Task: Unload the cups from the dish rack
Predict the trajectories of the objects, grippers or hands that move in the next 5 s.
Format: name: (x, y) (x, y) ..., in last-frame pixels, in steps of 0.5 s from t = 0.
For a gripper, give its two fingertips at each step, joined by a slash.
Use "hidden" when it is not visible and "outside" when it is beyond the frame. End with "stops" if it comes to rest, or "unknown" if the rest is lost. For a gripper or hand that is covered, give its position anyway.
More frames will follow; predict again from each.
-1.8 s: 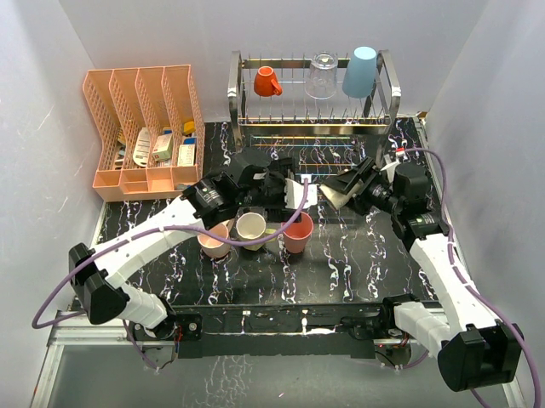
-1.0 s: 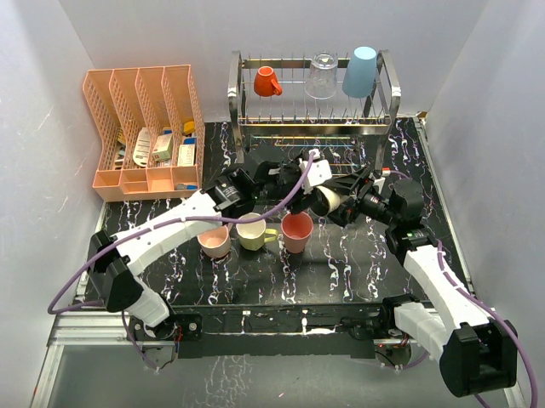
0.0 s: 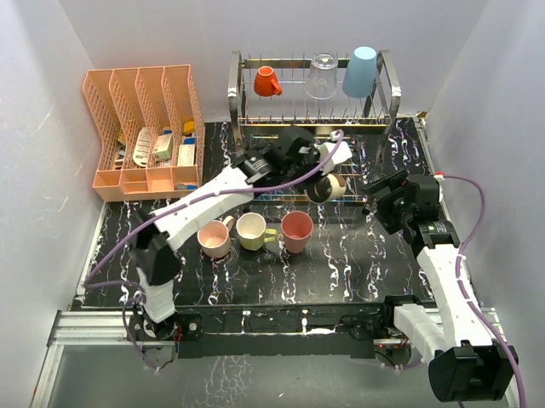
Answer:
steel cup with cream exterior: (327, 188) (329, 217) (324, 238) stops
light blue tumbler: (360, 72) (360, 72) (360, 72) (360, 72) (358, 68) (356, 63) (355, 62) (355, 62) (355, 62) (350, 62) (348, 63)
robot's left gripper: (318, 179)/(319, 181) (325, 211)/(325, 213) (319, 227)/(319, 229) (323, 220)/(322, 231) (331, 207)/(330, 226) (302, 179)/(305, 214) (233, 172)/(248, 204) (214, 169)/(233, 197) (212, 175)/(231, 203) stops
robot's right gripper: (363, 187)/(377, 213) (396, 183)/(418, 209) (381, 191)/(395, 206) (375, 193)/(380, 198) (371, 195)/(376, 200) (373, 176)/(380, 184) (416, 83)/(435, 103) (355, 45)/(384, 60) (349, 32)/(382, 41) (333, 44)/(366, 48) (337, 45)/(362, 49)

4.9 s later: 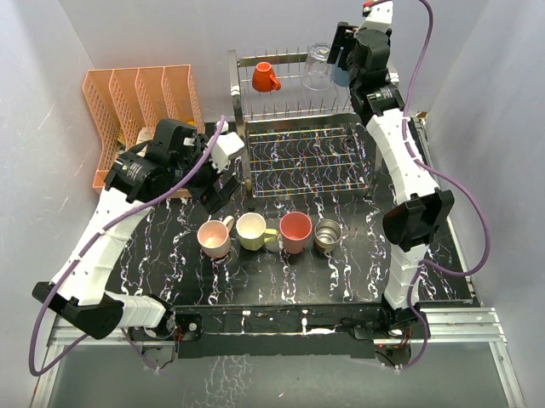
light blue tumbler: (348, 62) (347, 65) (345, 67) (342, 69) (349, 69) (355, 69) (352, 66) (353, 64) (362, 54) (364, 91) (345, 166)
robot's left gripper: (210, 173)/(231, 201) (209, 174)/(230, 202) (209, 174)/(229, 202) (209, 174)/(229, 202) (208, 174)/(228, 202) (206, 175)/(227, 203) (206, 175)/(227, 203) (206, 175)/(227, 203) (209, 170)/(230, 199) (226, 150)/(245, 183) (291, 170)/(295, 208)
robot's right gripper: (336, 44)/(361, 47) (336, 45)/(362, 50) (331, 50)/(357, 55) (330, 53)/(362, 59) (345, 47)/(376, 56) (359, 33)/(393, 43) (337, 59)/(372, 65) (340, 66)/(370, 69) (338, 56)/(364, 59) (369, 72)/(393, 81) (336, 163)/(347, 176)

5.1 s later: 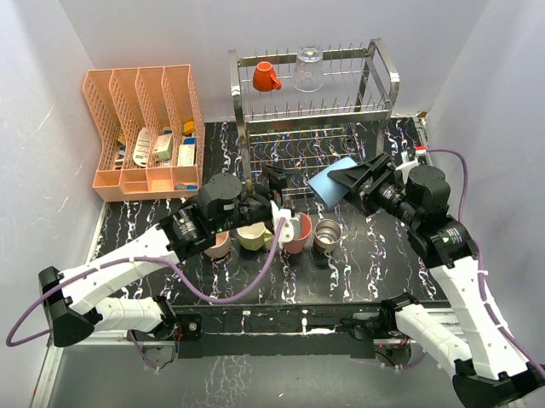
light blue tumbler: (336, 181) (329, 198) (330, 196) (322, 194) (317, 193) (314, 200) (307, 206) stops
robot's left gripper: (299, 173)/(301, 208) (316, 189)/(316, 207) (322, 187)/(322, 190) (320, 176)/(321, 178) (321, 185)/(321, 187) (311, 190)/(311, 192) (302, 195)/(303, 205) (307, 168)/(311, 197) (240, 163)/(253, 197) (221, 184)/(238, 212) (218, 185)/(235, 214)
robot's right gripper: (331, 174)/(339, 190) (324, 190)/(329, 208) (325, 187)/(328, 209) (351, 190)/(371, 213) (367, 192)/(391, 215) (374, 186)/(400, 208) (382, 173)/(409, 196) (384, 146)/(413, 167) (344, 70)/(378, 77) (311, 60)/(342, 61) (289, 72)/(319, 69)

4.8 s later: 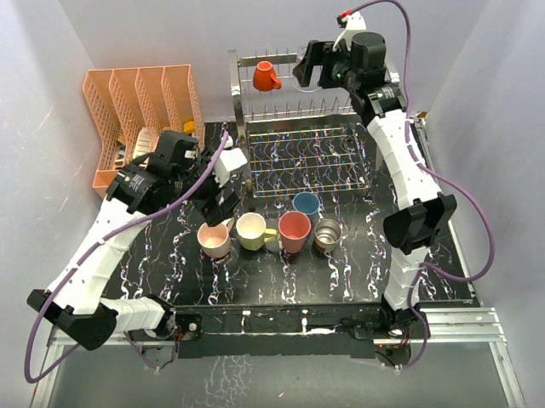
clear glass: (308, 69) (300, 67) (302, 67) (328, 79) (323, 110) (295, 156) (271, 190) (264, 199) (257, 201) (254, 225) (254, 269)
robot's left gripper: (218, 185)/(234, 214) (219, 184)/(235, 214) (222, 177)/(239, 207) (231, 143)/(250, 175) (231, 143)/(250, 179) (241, 156)/(255, 194) (247, 172)/(257, 203) (246, 186)/(247, 190) (243, 192)/(244, 194) (255, 210)/(255, 212) (257, 255)/(256, 257)
robot's right gripper: (295, 70)/(324, 68) (279, 77)/(308, 71) (286, 65)/(313, 61) (315, 59)/(343, 60) (316, 141)/(332, 147) (289, 168)/(296, 181) (259, 186)/(266, 202) (250, 189)/(253, 209) (265, 192)/(272, 212) (316, 170)/(331, 186) (334, 165)/(358, 178)

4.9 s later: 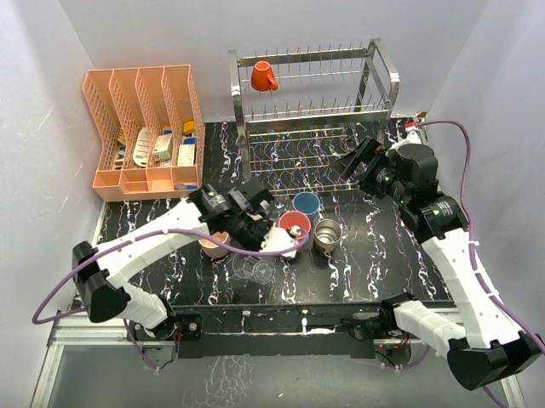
clear glass: (254, 268) (254, 274) (255, 280) stops
small orange mug: (263, 76) (263, 76) (263, 76) (263, 76) (263, 76) (263, 76) (262, 76) (260, 76) (256, 76) (262, 60) (294, 64)
robot's left gripper: (255, 250)/(255, 252) (261, 267)/(260, 268) (264, 258)/(253, 275) (231, 190)/(233, 226) (189, 173)/(209, 200) (192, 179)/(212, 205) (189, 179)/(210, 205) (188, 176)/(209, 202) (187, 176)/(208, 203) (187, 175)/(209, 202) (189, 164)/(211, 192)
robot's right gripper: (332, 163)/(356, 177) (339, 162)/(366, 174) (340, 161)/(368, 172) (334, 115)/(363, 123) (271, 58)/(302, 58) (260, 81)/(289, 76) (263, 80)/(283, 73) (262, 86)/(274, 81) (259, 83)/(263, 81) (262, 76)/(265, 75) (297, 52)/(301, 51)

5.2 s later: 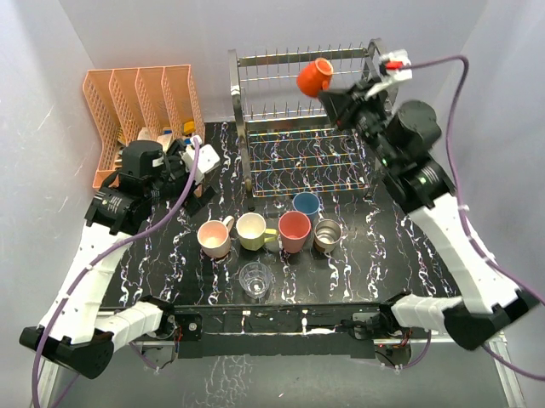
small orange mug: (315, 77) (305, 175) (268, 205) (250, 213) (239, 216) (241, 220) (257, 229) (295, 260) (296, 283) stops
robot's left gripper: (192, 166)/(213, 195) (201, 173)/(218, 204) (211, 182)/(223, 213) (226, 192)/(234, 223) (229, 204)/(232, 213) (230, 211)/(231, 215) (260, 219)/(260, 223) (298, 255)/(297, 259) (296, 276)/(294, 280) (301, 266)/(292, 284) (287, 239)/(274, 272)
robot's right gripper: (320, 90)/(324, 90) (312, 186)/(315, 186) (277, 211)/(278, 213) (257, 215)/(258, 217) (242, 219)/(243, 222) (240, 218)/(243, 231) (315, 179)/(332, 196) (349, 195)/(373, 212) (358, 204)/(383, 222) (361, 202)/(388, 220) (361, 203)/(388, 220)

